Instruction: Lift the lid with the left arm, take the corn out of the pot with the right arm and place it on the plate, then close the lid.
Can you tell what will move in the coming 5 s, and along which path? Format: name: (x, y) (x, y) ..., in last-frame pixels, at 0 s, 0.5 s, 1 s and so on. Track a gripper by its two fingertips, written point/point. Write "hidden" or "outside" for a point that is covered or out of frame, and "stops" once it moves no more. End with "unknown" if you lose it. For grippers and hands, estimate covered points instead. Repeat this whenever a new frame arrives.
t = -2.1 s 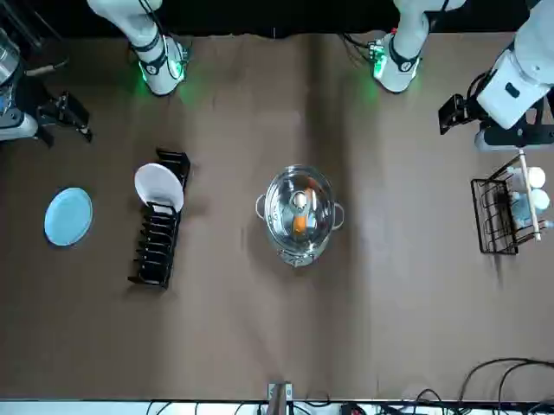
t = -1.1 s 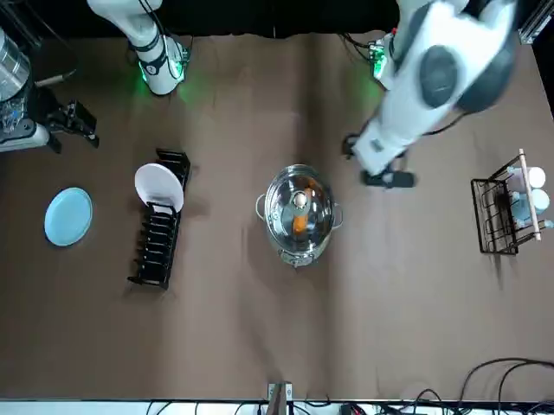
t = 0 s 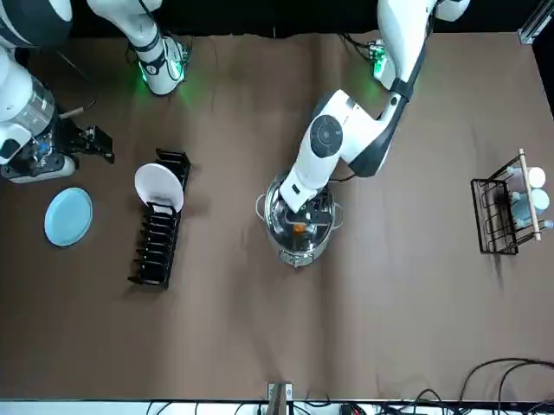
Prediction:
glass pot lid: (299, 206) (299, 206) (299, 206) (323, 209) (346, 212) (383, 218) (401, 220) (402, 216) (403, 214) stops
left gripper: (113, 163)/(113, 157) (135, 154)/(136, 149) (146, 146)/(147, 141) (165, 152)/(166, 146) (183, 158)/(185, 152) (237, 184)/(241, 173) (283, 207)/(291, 191) (299, 213)/(308, 197) (299, 217)/(310, 201) stops
right gripper: (292, 201)/(307, 206) (293, 200)/(306, 203) (295, 200)/(304, 202) (317, 203)/(326, 206) (339, 206)/(347, 209) (375, 212)/(383, 216) (394, 214)/(402, 217) (395, 210)/(403, 214) (396, 208)/(404, 211) stops

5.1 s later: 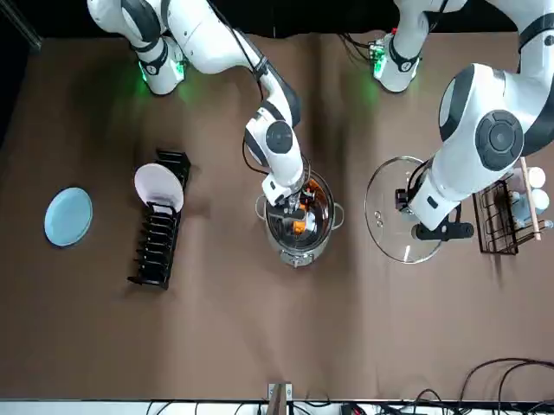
glass pot lid: (405, 209) (407, 208) (406, 208) (401, 207) (341, 197) (306, 201) (304, 203) (301, 206) stops
orange corn cob: (302, 211) (300, 208) (277, 195) (201, 182) (136, 215) (81, 218) (52, 207) (37, 205) (57, 216) (64, 219) (66, 219)
left gripper: (299, 213)/(309, 206) (298, 209)/(307, 202) (277, 197)/(286, 188) (206, 180)/(212, 169) (143, 211)/(144, 204) (88, 218)/(88, 212) (59, 208)/(59, 202) (43, 204)/(43, 199) (63, 215)/(63, 210) (70, 217)/(70, 212) (66, 214)/(66, 207)
right gripper: (398, 204)/(406, 207) (400, 203)/(408, 207) (399, 203)/(407, 207) (393, 202)/(401, 205) (336, 189)/(344, 192) (302, 192)/(311, 196) (300, 196)/(308, 199) (296, 200)/(305, 203) stops

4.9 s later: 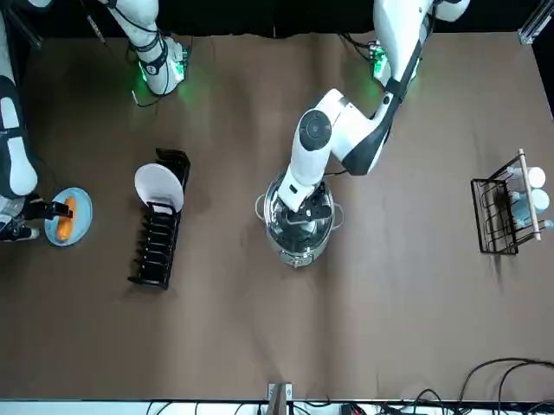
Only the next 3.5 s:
left gripper: (72, 217)/(72, 211) (55, 203)/(55, 197) (80, 182)/(80, 175) (90, 156)/(90, 149) (87, 142)/(87, 135) (79, 136)/(80, 130) (75, 135)/(75, 128) (73, 137)/(74, 131)
right gripper: (295, 201)/(304, 203) (295, 201)/(304, 203) (294, 201)/(306, 203) (292, 200)/(308, 203) (302, 194)/(317, 200) (364, 155)/(373, 162) (417, 130)/(421, 135) (435, 133)/(438, 137)

